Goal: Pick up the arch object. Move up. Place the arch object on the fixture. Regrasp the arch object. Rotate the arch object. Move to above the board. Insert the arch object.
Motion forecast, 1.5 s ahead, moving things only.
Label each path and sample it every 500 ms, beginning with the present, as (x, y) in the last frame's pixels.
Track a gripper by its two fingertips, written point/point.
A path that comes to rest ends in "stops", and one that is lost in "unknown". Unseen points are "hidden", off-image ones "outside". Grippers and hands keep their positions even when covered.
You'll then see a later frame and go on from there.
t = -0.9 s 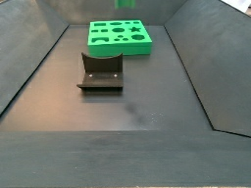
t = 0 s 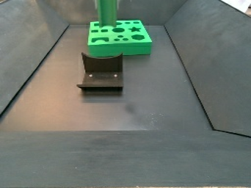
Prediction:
green arch block: (107, 9) (101, 18) (98, 25) (98, 27)
gripper: (101, 8)/(112, 9) (94, 19)/(104, 19) (93, 23)/(103, 23) (94, 26)/(104, 27)

